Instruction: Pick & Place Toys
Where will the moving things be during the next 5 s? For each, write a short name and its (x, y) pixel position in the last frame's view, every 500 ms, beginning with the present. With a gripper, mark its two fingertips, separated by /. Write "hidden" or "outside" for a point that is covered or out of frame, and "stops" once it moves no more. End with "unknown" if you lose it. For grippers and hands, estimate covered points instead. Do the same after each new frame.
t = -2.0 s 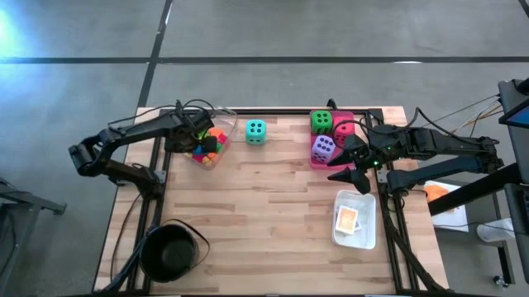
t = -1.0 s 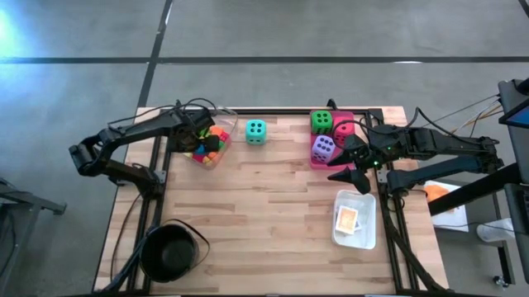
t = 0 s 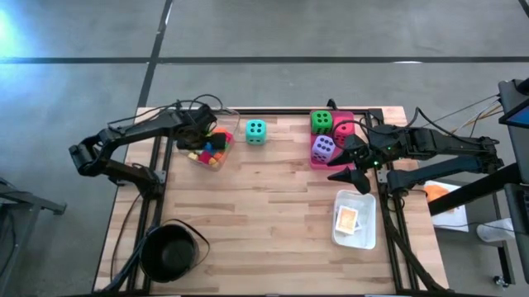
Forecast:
robot's left gripper: (204, 149)/(218, 149) (205, 147)/(218, 146) (203, 148)/(220, 146) (206, 149)/(221, 147) (216, 137)/(230, 138) (226, 125)/(239, 131) (249, 123)/(257, 136) (252, 123)/(255, 139) (254, 126)/(257, 142) (254, 128)/(256, 144) (256, 135)/(258, 145)

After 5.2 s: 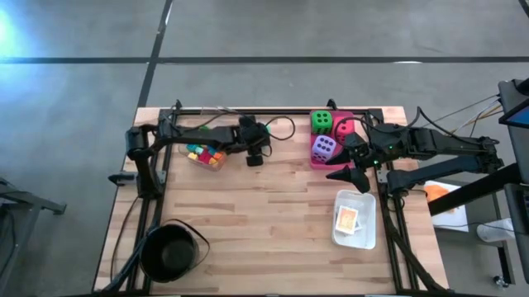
teal die: (260, 133) (257, 134) hidden hidden (252, 139) (252, 140) (252, 141) (251, 142) (251, 142) (256, 146) (263, 152)
robot's left gripper: (259, 135)/(260, 144) (256, 134)/(259, 146) (256, 132)/(260, 150) (257, 156)/(259, 167) (263, 142)/(266, 153) (254, 132)/(259, 151) (257, 134)/(261, 151) (251, 134)/(255, 150) (250, 139)/(252, 147) (253, 142)/(256, 149) (262, 148)/(264, 154)

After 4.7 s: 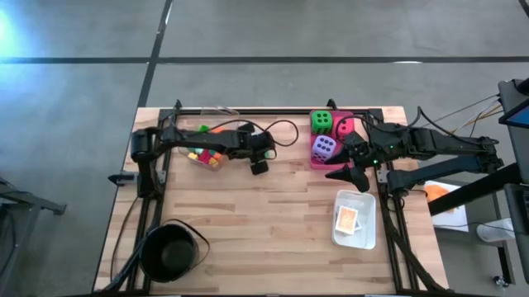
teal die: (259, 148) (265, 154) (269, 155) (272, 156) (277, 159) (281, 161) (286, 164) (283, 163) stops
robot's left gripper: (258, 145)/(260, 151) (263, 151)/(265, 155) (267, 151)/(268, 153) (267, 150)/(267, 150) (267, 153)/(267, 153) (274, 156)/(274, 156) (279, 155)/(279, 155) (280, 152)/(280, 152) (280, 152)/(280, 152) (280, 153)/(280, 153) (281, 148)/(282, 151)
robot's right gripper: (326, 176)/(325, 165) (323, 169)/(323, 156) (319, 168)/(319, 154) (310, 173)/(310, 159) (309, 176)/(310, 158) (305, 178)/(306, 157) (299, 175)/(299, 152) (291, 174)/(290, 148) (287, 167)/(288, 156) (288, 166)/(288, 160) (291, 168)/(291, 162)

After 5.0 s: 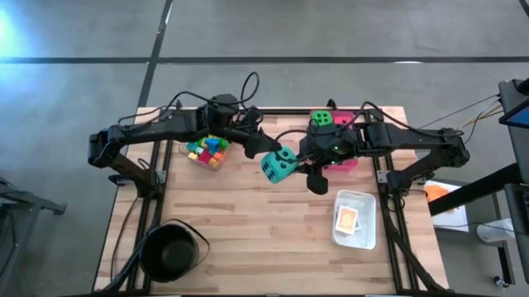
teal die: (279, 164) (281, 165) (291, 158) (304, 149) (323, 141) (339, 143) (345, 148) (341, 150) (333, 148) (327, 148) (325, 150)
pink bin: (333, 141) (333, 141) (333, 141) (333, 141) (333, 141) (333, 141) (333, 141) (330, 139) (324, 139) (320, 140) (318, 140)
purple die: hidden hidden hidden hidden (323, 148) (323, 148) (323, 148) (319, 147) (311, 146) (306, 144) (305, 144)
pink die: (344, 130) (344, 130) (344, 130) (344, 130) hidden hidden hidden (341, 130) (337, 130) (334, 130) (332, 130)
robot's left gripper: (281, 148)/(282, 151) (279, 138)/(284, 145) (270, 126)/(275, 132) (255, 124)/(261, 131) (248, 125)/(254, 132) stops
robot's right gripper: (291, 168)/(291, 162) (294, 170)/(294, 166) (301, 166)/(301, 164) (314, 154)/(315, 153) (333, 144)/(334, 143) (349, 147)/(350, 146) (350, 150)/(351, 150) (347, 153)/(348, 153) (338, 154)/(338, 154) (334, 154)/(334, 154) (333, 157)/(333, 157)

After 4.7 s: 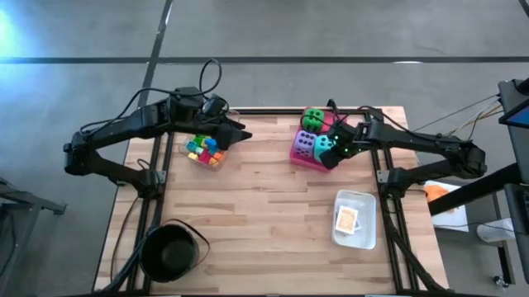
robot's left gripper: (245, 127)/(252, 135) (245, 126)/(252, 134) (245, 126)/(252, 134) (245, 126)/(252, 134) (244, 128)/(250, 135) (238, 137)/(239, 137) (224, 143)/(224, 143) (219, 153)/(219, 154) (217, 156)/(217, 156) (212, 163)/(212, 163) (214, 166)/(214, 166)
robot's right gripper: (332, 154)/(332, 154) (333, 157)/(333, 157) (330, 162)/(334, 158) (328, 163)/(337, 156) (326, 152)/(332, 147) (331, 150)/(331, 150) (328, 148)/(328, 148) (339, 158)/(339, 157) (342, 173)/(342, 172) (359, 179)/(359, 178) (347, 186)/(347, 186)

